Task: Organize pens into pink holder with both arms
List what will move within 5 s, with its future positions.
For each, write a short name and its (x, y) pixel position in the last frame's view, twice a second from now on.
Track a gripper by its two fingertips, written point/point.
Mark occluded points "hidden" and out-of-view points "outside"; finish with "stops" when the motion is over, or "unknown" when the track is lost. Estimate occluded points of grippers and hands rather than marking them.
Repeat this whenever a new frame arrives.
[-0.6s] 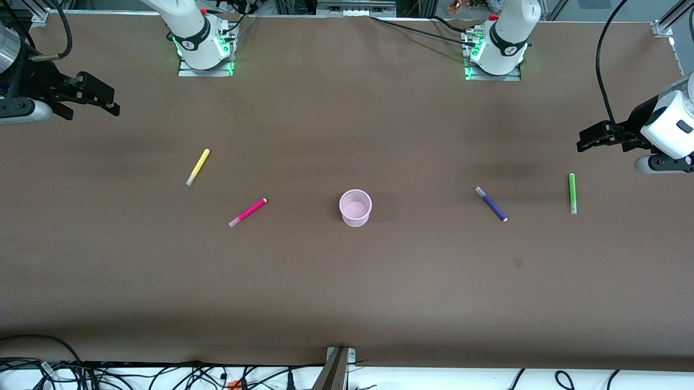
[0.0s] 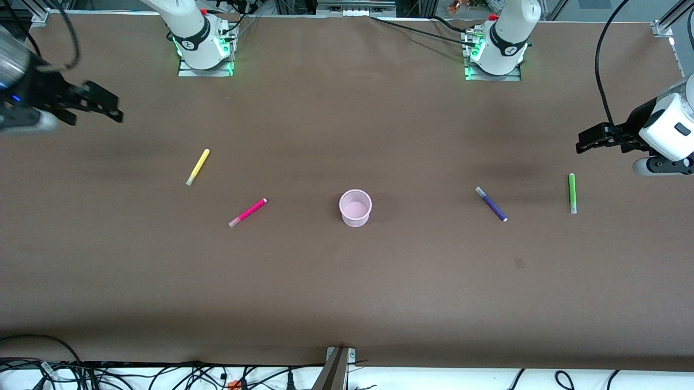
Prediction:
pink pen: (248, 212) (248, 212) (248, 212) (248, 212) (248, 212) (263, 203) (291, 186) (333, 178) (358, 190) (365, 198) (363, 201)
purple pen: (491, 204) (491, 204) (491, 204) (491, 204) (491, 204) (492, 205) (493, 207) (504, 209) (524, 208) (530, 205) (500, 206)
robot's left gripper: (578, 149)/(619, 148) (571, 155)/(611, 152) (535, 196)/(564, 180) (505, 217)/(521, 195) (492, 219)/(506, 197) (494, 216)/(502, 203) (497, 213)/(500, 209) (508, 219)/(510, 214) (533, 217)/(536, 213) (544, 214)/(547, 209) (531, 213)/(533, 207)
robot's right gripper: (77, 120)/(119, 118) (179, 170)/(211, 177) (238, 199)/(259, 212) (246, 203)/(264, 215) (252, 205)/(258, 210) (259, 202)/(263, 205) (291, 174)/(294, 177) (347, 165)/(349, 170) (370, 182)/(372, 187) (374, 190)/(376, 195) (369, 188)/(375, 207)

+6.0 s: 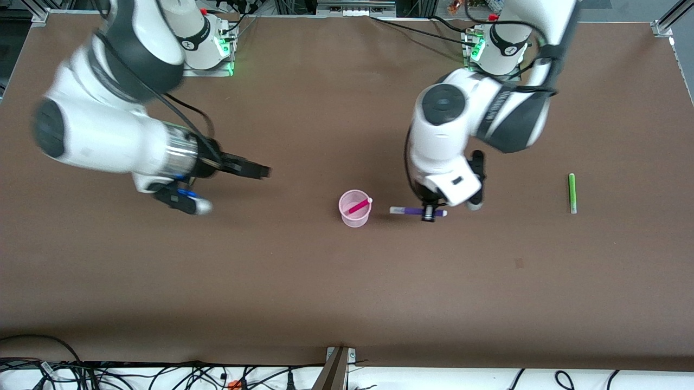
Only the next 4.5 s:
purple pen: (419, 211) (391, 208) (366, 204) (365, 202) (365, 205) (361, 211) stops
robot's left gripper: (426, 215)/(427, 209) (383, 217)/(384, 212) (371, 208)/(373, 203) (370, 206)/(373, 202) (371, 208)/(374, 203) (366, 213)/(376, 199) (390, 228)/(402, 208) (486, 210)/(515, 183) (569, 187)/(610, 179) (569, 180)/(608, 177)
robot's right gripper: (237, 162)/(266, 172) (149, 140)/(185, 141) (116, 123)/(157, 119) (103, 124)/(144, 119) (87, 126)/(131, 123) (83, 136)/(127, 135) stops

